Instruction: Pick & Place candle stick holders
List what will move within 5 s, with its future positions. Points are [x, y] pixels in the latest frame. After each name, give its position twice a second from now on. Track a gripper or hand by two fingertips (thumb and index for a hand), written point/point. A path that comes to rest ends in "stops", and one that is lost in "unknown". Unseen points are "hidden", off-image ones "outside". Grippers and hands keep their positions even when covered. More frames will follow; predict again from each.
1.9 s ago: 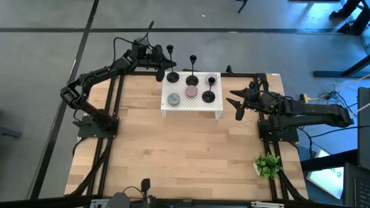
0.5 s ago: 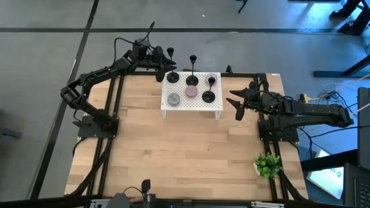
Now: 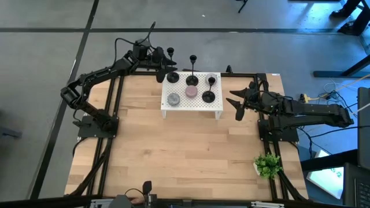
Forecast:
operator's hand: [132, 202]/[143, 199] [129, 205]/[141, 200] [127, 205]/[138, 200] [121, 206]/[132, 201] [116, 207]/[126, 203] [112, 207]/[121, 204] outside outside outside outside outside
robot's left gripper: [176, 64]/[177, 69] [176, 63]/[177, 70] [173, 62]/[175, 70] [171, 63]/[174, 72] [169, 64]/[171, 73] [163, 63]/[166, 73] [162, 65]/[165, 74] [169, 77]/[170, 87] [174, 86]/[174, 98] [177, 96]/[176, 108] [179, 108]/[177, 121]

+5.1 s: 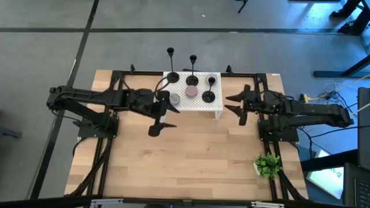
robot's left gripper: [179, 112]/[176, 125] [179, 123]/[176, 137] [181, 128]/[178, 142] [180, 131]/[177, 145] stops
robot's right gripper: [224, 105]/[226, 98] [225, 114]/[225, 107] [230, 130]/[226, 122] [227, 126]/[225, 118] [225, 121]/[225, 120] [225, 120]/[225, 120] [225, 116]/[225, 116] [228, 115]/[228, 115] [231, 112]/[231, 112] [237, 111]/[237, 111] [238, 111]/[238, 111]

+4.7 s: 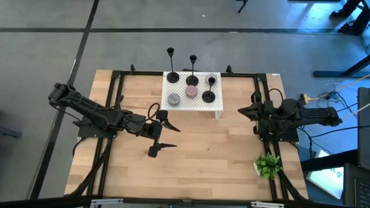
robot's left gripper: [180, 132]/[177, 145] [180, 132]/[177, 145] [180, 132]/[177, 145] [180, 132]/[177, 146] [180, 132]/[176, 146] [181, 135]/[177, 149] [181, 134]/[178, 148] [182, 134]/[178, 148] [182, 134]/[178, 148] [181, 137]/[176, 151] [180, 120]/[177, 134]

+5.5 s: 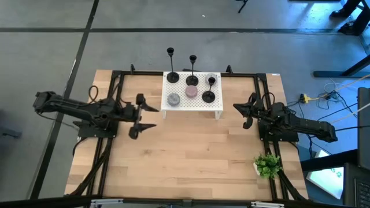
robot's left gripper: [160, 111]/[157, 124] [150, 109]/[149, 122] [147, 111]/[145, 124] [147, 111]/[145, 123] [149, 113]/[148, 125] [150, 117]/[149, 128] [150, 115]/[150, 126] stops

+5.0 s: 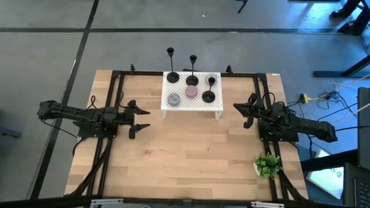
robot's left gripper: [150, 114]/[151, 124] [150, 113]/[151, 124] [150, 112]/[151, 123] [151, 119]/[151, 120] [151, 120]/[151, 120] [151, 120]/[151, 120] [151, 120]/[151, 120] [151, 120]/[151, 120] [151, 118]/[151, 118] [148, 121]/[147, 121] [146, 119]/[146, 120]

